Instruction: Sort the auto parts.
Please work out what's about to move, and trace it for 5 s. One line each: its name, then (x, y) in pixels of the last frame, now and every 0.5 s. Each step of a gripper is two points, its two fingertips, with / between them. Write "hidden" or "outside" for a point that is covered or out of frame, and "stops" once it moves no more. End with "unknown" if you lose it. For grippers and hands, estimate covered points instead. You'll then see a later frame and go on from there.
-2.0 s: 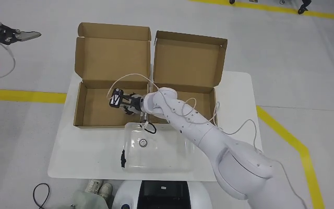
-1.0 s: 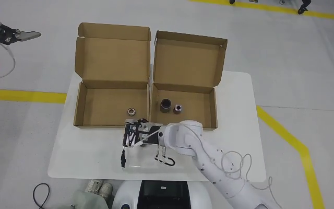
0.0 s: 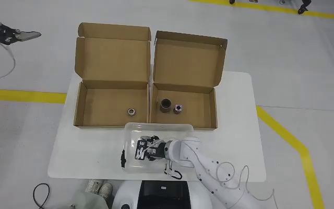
tapered roller bearing: hidden hidden hidden hidden (142, 130) (139, 116) (135, 98) (137, 78) (139, 69) (140, 81) (141, 100)
right gripper: (140, 154)/(141, 137) (140, 151)/(141, 136) (141, 147)/(142, 137) (139, 143)/(142, 135) (138, 135)/(142, 126) (135, 120)/(139, 109) (131, 103)/(135, 90) (132, 85)/(138, 68) (133, 77)/(140, 57) (135, 89)/(141, 71) (136, 106)/(142, 93)

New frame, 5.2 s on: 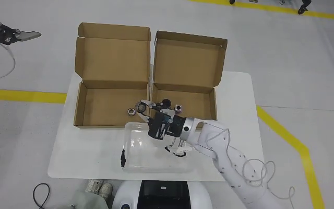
right gripper: (136, 112)/(141, 101) (134, 112)/(139, 102) (133, 111)/(136, 102) (132, 111)/(135, 103) (132, 111)/(135, 103) (131, 113)/(135, 100) (130, 114)/(136, 97) (138, 115)/(148, 98) (159, 120)/(175, 98) (176, 125)/(201, 103) (202, 134)/(235, 117)

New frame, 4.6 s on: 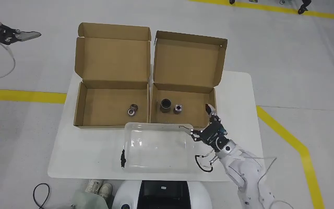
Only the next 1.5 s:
right gripper: (179, 126)/(206, 104) (208, 135)/(242, 120) (214, 139)/(251, 125) (217, 142)/(257, 127)

